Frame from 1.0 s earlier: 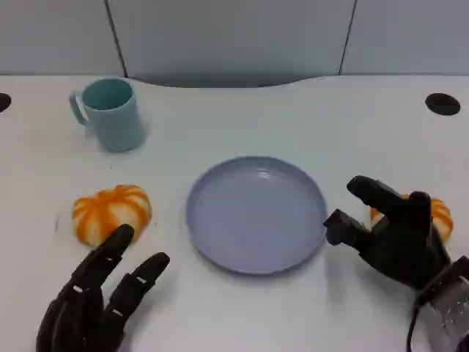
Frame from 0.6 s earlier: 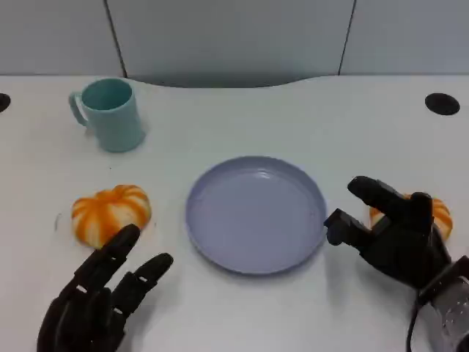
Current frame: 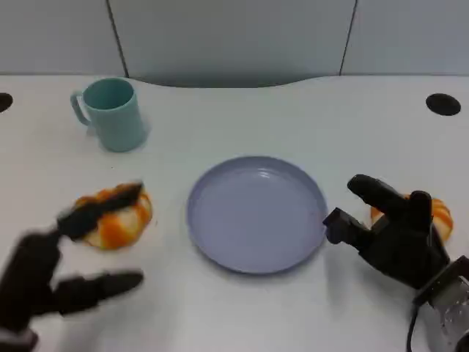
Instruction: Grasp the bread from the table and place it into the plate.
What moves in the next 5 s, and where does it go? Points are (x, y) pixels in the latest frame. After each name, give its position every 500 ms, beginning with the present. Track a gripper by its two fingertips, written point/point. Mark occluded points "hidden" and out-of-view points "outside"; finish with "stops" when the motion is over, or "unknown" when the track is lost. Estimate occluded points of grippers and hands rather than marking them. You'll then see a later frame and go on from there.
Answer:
orange striped ring bread: (111, 216) (111, 216) (111, 216) (114, 216) (123, 203) (135, 179) (166, 138) (243, 142) (256, 148) (250, 152) (243, 149)
left gripper: (29, 339)/(139, 186) (99, 255)/(133, 125) (121, 233)/(102, 169) (125, 238)/(103, 186) (132, 226)/(118, 181) (138, 207)/(134, 160) (162, 175)/(168, 120) (233, 181)/(247, 124) (245, 197)/(259, 132) (239, 213)/(252, 137) (232, 213)/(244, 136)
right gripper: (332, 238)/(350, 183) (332, 232)/(352, 178) (335, 233)/(356, 180) (337, 236)/(359, 183) (333, 240)/(353, 188) (332, 239)/(352, 187) (327, 229)/(349, 177) (324, 224)/(348, 173) (322, 223)/(346, 172) (321, 222)/(343, 172) (319, 222)/(341, 171)

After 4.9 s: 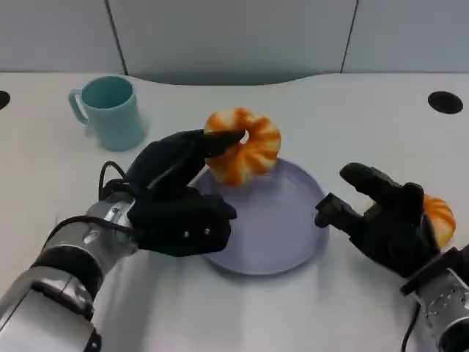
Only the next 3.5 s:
orange striped ring bread: (243, 146) (243, 162) stops
left gripper: (234, 214)/(244, 133) (223, 209)/(245, 148) (214, 206)/(240, 149) (79, 128)/(209, 116) (19, 195)/(175, 132) (1, 259)/(163, 167) (2, 254)/(176, 191) (2, 251)/(176, 188)
right gripper: (320, 222)/(342, 172) (315, 220)/(338, 169) (313, 217)/(335, 166) (309, 215)/(331, 164) (307, 215)/(328, 164) (313, 220)/(332, 168) (324, 226)/(342, 173) (327, 230)/(344, 176)

